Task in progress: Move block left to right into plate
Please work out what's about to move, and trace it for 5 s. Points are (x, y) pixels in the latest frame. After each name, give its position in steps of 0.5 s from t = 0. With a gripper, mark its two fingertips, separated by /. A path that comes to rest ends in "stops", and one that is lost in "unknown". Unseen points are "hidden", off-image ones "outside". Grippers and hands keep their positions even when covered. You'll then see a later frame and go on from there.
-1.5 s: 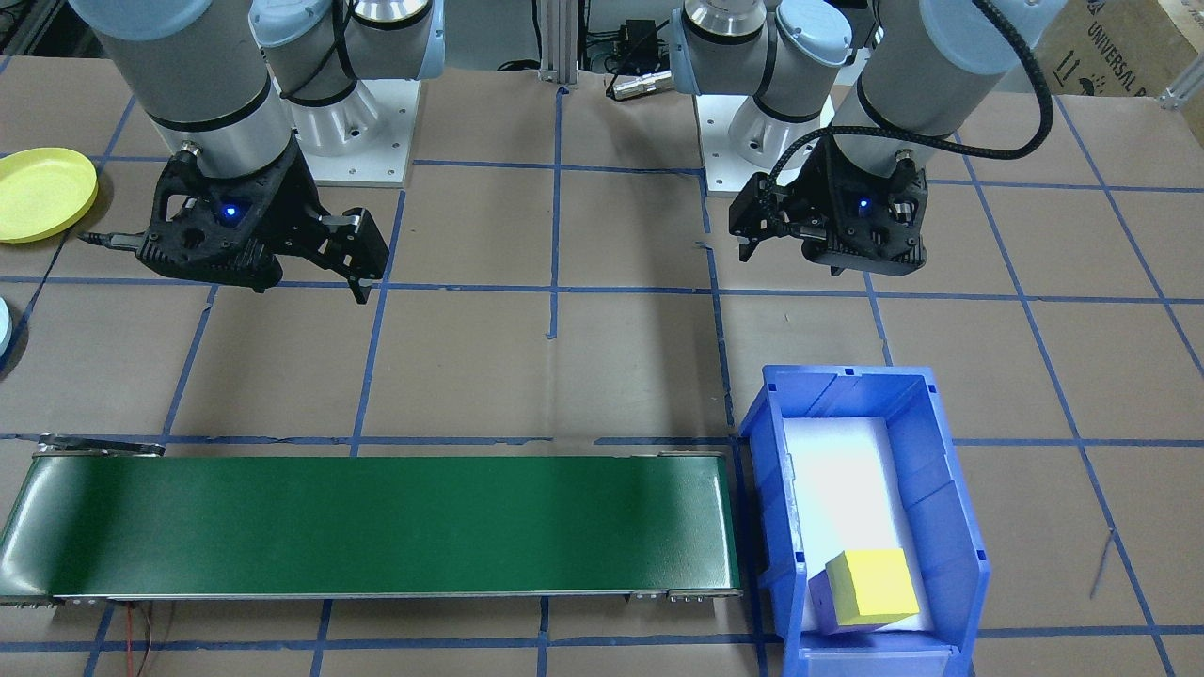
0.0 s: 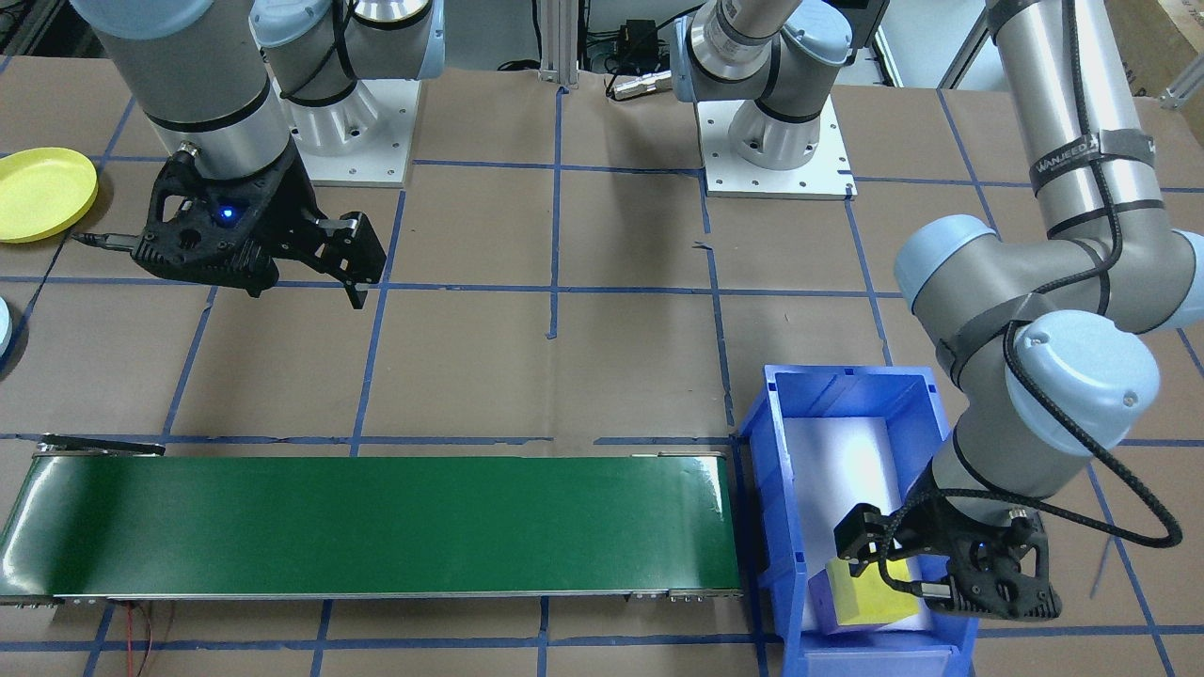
yellow block: (871, 587) (881, 585) (892, 582) (834, 547) (730, 506) (674, 517) (640, 518) (615, 515) (589, 511) (561, 510) (531, 511)
right gripper: (852, 572)/(922, 590) (858, 572)/(927, 590) (864, 572)/(932, 589) (806, 536)/(872, 554) (705, 494)/(767, 513) (650, 509)/(708, 529) (680, 535)/(742, 556) (750, 566)/(820, 587) (820, 597)/(898, 619) (848, 602)/(926, 625) (848, 591)/(921, 615)

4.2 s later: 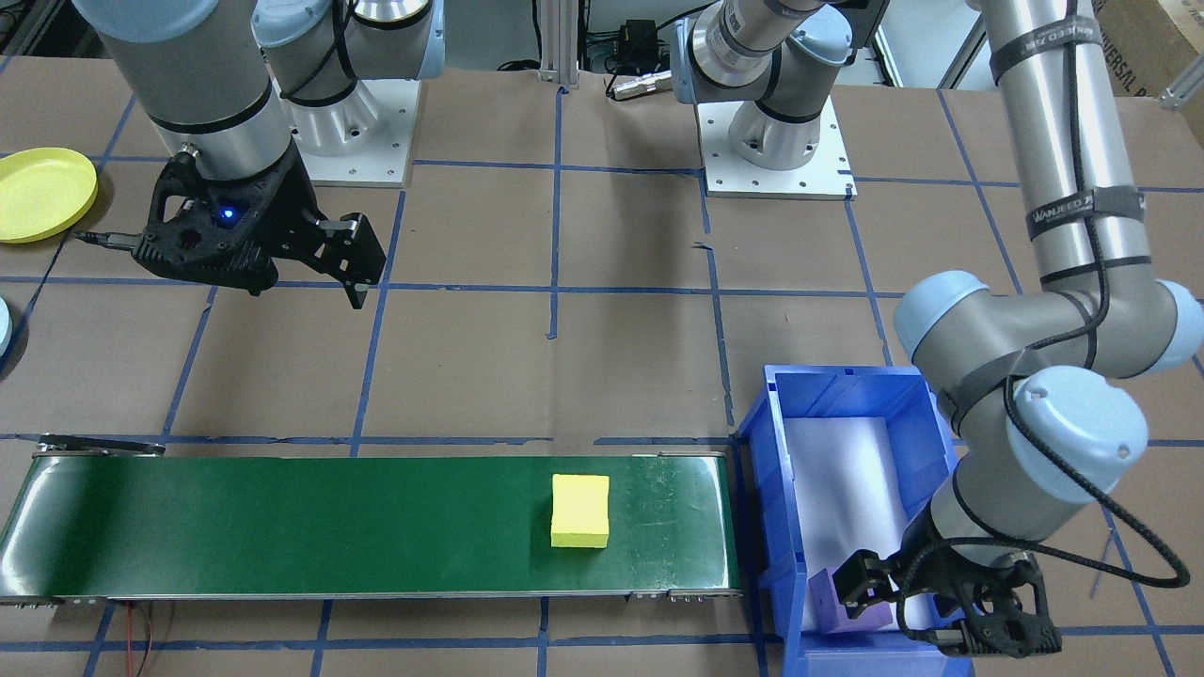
yellow block: (579, 510) (549, 510) (519, 511) (489, 512) (462, 512) (434, 512) (403, 512) (372, 512) (341, 512) (312, 512) (281, 512)
purple block: (848, 598) (857, 592) (865, 586) (857, 575) (789, 547) (720, 519) (680, 511) (653, 514) (625, 515) (596, 515) (567, 515)
left gripper: (357, 307)/(256, 295) (357, 307)/(256, 295) (357, 307)/(256, 294) (357, 306)/(256, 293) (357, 306)/(257, 292) (357, 305)/(258, 292) (353, 306)/(252, 293) (346, 307)/(244, 294) (303, 312)/(198, 298) (213, 320)/(107, 303) (178, 372)/(76, 361)
right gripper: (848, 609)/(929, 632) (848, 598)/(924, 621) (848, 586)/(919, 610) (834, 571)/(899, 595) (761, 539)/(825, 563) (688, 507)/(750, 531) (658, 494)/(722, 517) (650, 489)/(715, 511) (702, 442)/(777, 456) (831, 339)/(926, 337) (860, 308)/(960, 302)

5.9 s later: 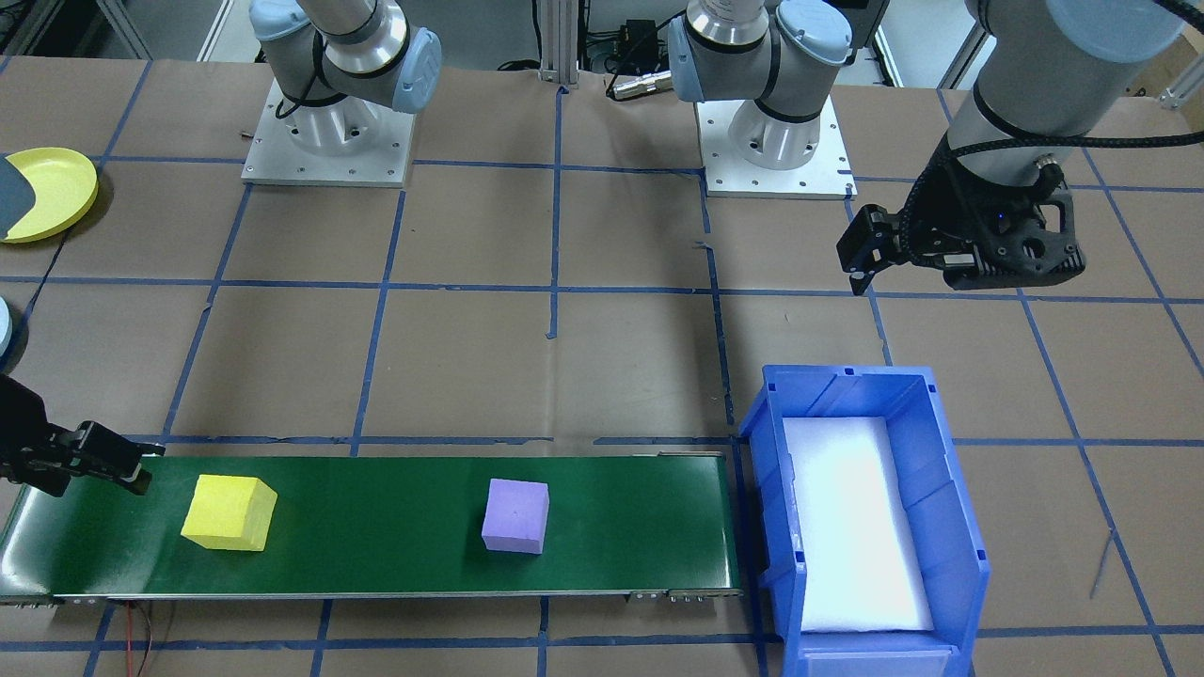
yellow block: (228, 512) (197, 513) (165, 514) (134, 515) (115, 506) (83, 469) (14, 349) (9, 261) (4, 174) (11, 177) (16, 187)
purple block: (515, 515) (484, 516) (452, 516) (420, 517) (390, 517) (360, 517) (329, 517) (295, 517) (262, 517) (229, 517) (196, 517)
left gripper: (145, 489)/(55, 493) (152, 497)/(61, 501) (158, 506)/(68, 510) (165, 515)/(75, 518) (143, 505)/(57, 509) (102, 466)/(33, 467) (23, 355)/(0, 344) outside outside outside (23, 173)/(0, 165)
right gripper: (858, 293)/(956, 288) (854, 293)/(950, 289) (849, 293)/(945, 290) (845, 293)/(939, 291) (844, 293)/(938, 292) (843, 293)/(937, 292) (842, 293)/(935, 293) (833, 293)/(924, 294) (825, 293)/(912, 295) (822, 296)/(906, 299) (820, 297)/(903, 302)

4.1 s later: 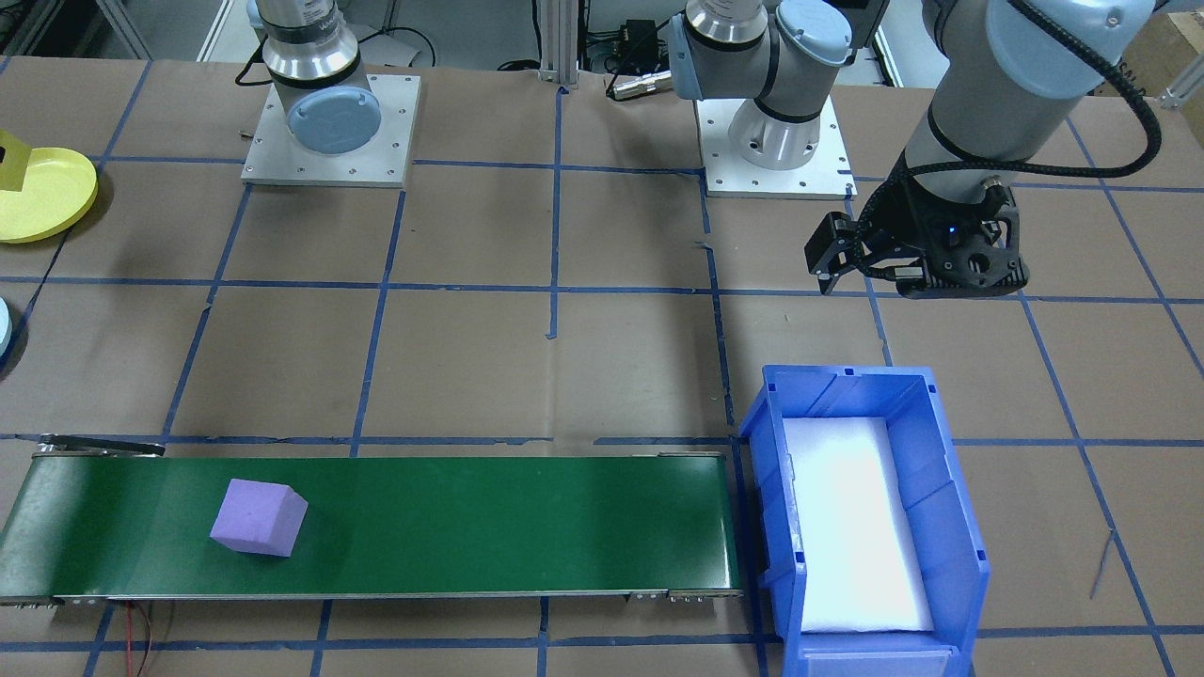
yellow block: (4, 164) (12, 178) (16, 187) stops
purple block: (258, 517) (226, 517) (192, 517) (159, 517) (129, 517) (102, 517) (74, 517) (56, 515) (45, 510) (34, 506) hidden
left gripper: outside (23, 173)/(0, 165) outside outside outside outside (23, 521)/(0, 493) (28, 521)/(1, 495) (38, 522)/(2, 500) (47, 523)/(4, 504) outside

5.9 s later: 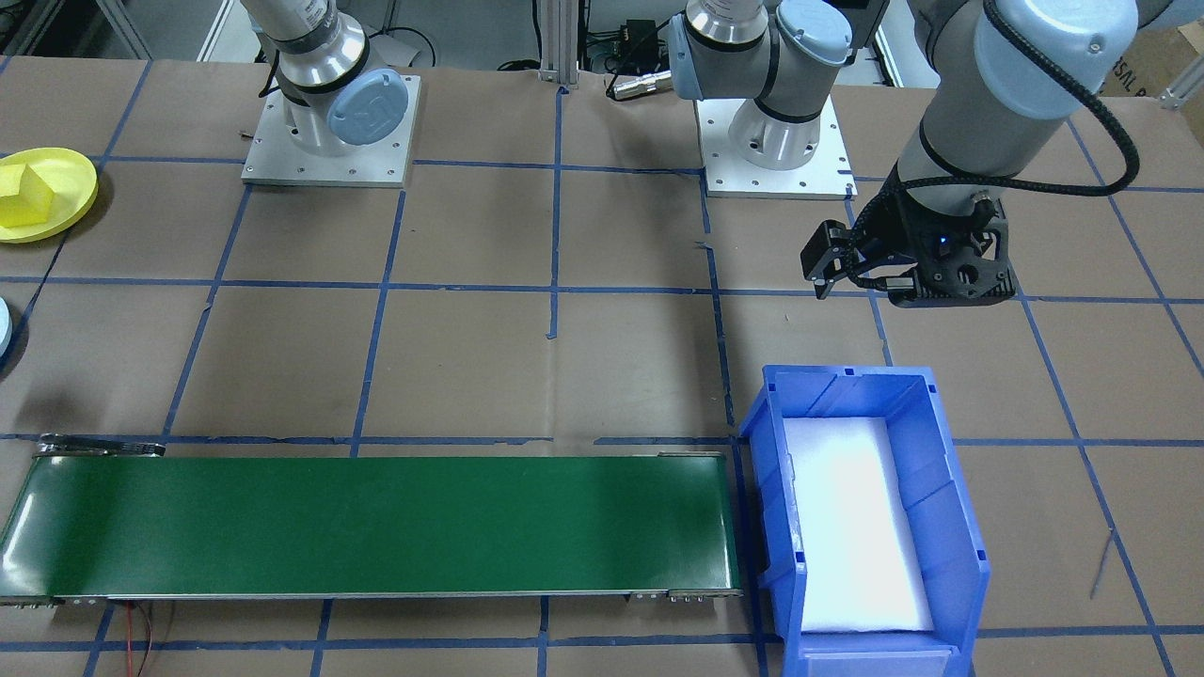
left gripper: outside outside outside outside outside outside outside outside (290, 292)/(173, 284) (317, 284)/(205, 273) (363, 272)/(259, 254)

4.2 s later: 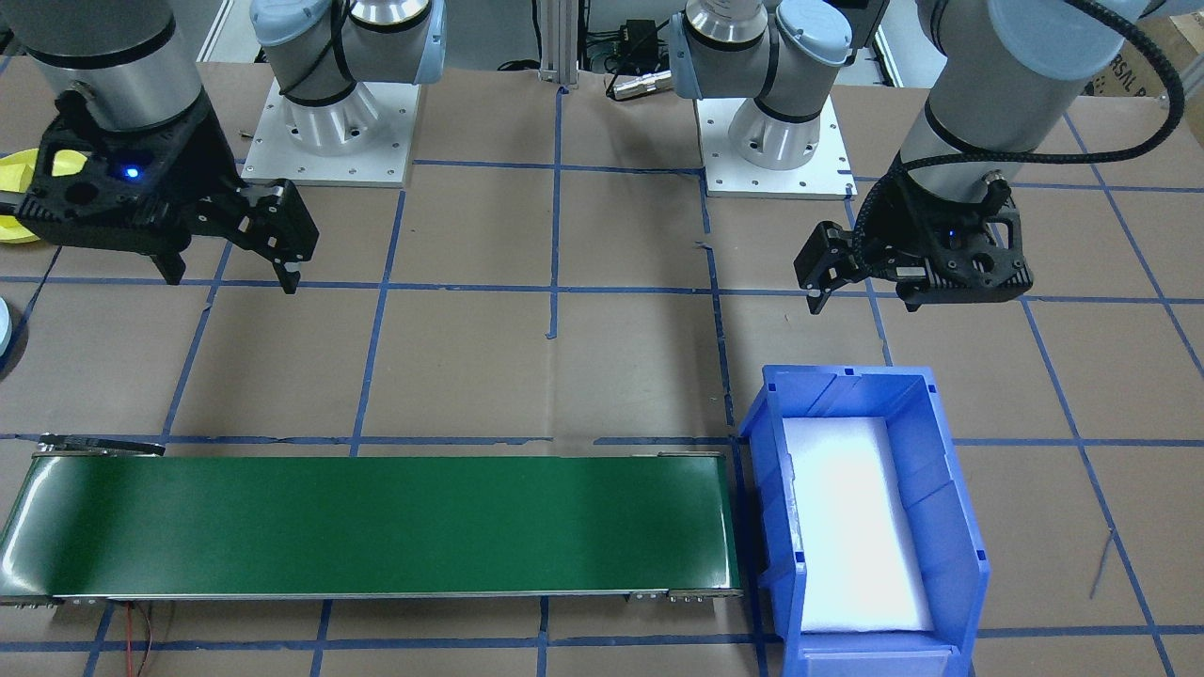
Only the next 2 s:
left gripper: (290, 292)/(173, 284) (336, 279)/(227, 265) (367, 270)/(263, 251) stops

